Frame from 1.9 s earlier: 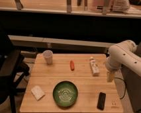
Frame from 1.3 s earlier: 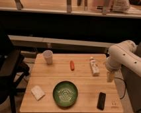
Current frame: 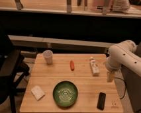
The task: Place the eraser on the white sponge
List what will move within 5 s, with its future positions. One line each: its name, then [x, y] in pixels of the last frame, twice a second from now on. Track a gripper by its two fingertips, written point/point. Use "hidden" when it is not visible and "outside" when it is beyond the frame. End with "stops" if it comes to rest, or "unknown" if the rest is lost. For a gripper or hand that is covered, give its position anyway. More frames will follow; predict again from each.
robot's right gripper: [109, 81]/[105, 66] [109, 85]/[105, 69] [109, 89]/[104, 73] [107, 93]/[102, 77] [106, 95]/[101, 79] [105, 97]/[100, 81] [104, 99]/[98, 83] [105, 101]/[98, 85] [105, 103]/[98, 87] [105, 104]/[98, 89] [105, 104]/[98, 89]

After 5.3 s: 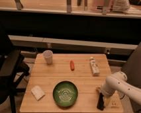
black eraser: [101, 101] [102, 101] [102, 101] [103, 100] [103, 98] [104, 94] [105, 90] [105, 87] [105, 84] [105, 81] [103, 79]
robot's right gripper: [104, 104]/[98, 90] [102, 101]/[99, 94] [101, 98]/[100, 96] [101, 98]/[100, 96] [102, 98]/[101, 96] [102, 98]/[101, 96] [104, 92]/[103, 91] [104, 90]/[103, 89] [104, 85]/[104, 85] [105, 84]/[104, 83] [104, 81]/[103, 80]

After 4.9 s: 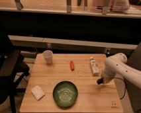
black eraser: [104, 79] [100, 77] [96, 75] [93, 74] [87, 74] [82, 75] [77, 75] [74, 74] [73, 73] [70, 72] [68, 72]
robot's right gripper: [104, 81]/[103, 81] [102, 80]/[102, 79] [97, 77]/[97, 77] [92, 76]/[92, 75] [87, 77]/[87, 76] [83, 76]/[83, 76] [77, 77]/[76, 76] [75, 76]/[74, 75] [73, 75]/[72, 74] [71, 74]/[70, 74] [70, 73]/[69, 73]

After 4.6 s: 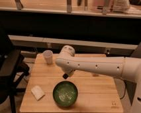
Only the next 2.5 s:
black eraser: [69, 72] [67, 72] [66, 72] [65, 71] [63, 72] [61, 72]
robot's right gripper: [70, 74]/[69, 73] [69, 73]/[68, 73] [67, 73]/[66, 72] [65, 73]/[63, 71] [64, 73]/[63, 73] [62, 74]/[61, 74]

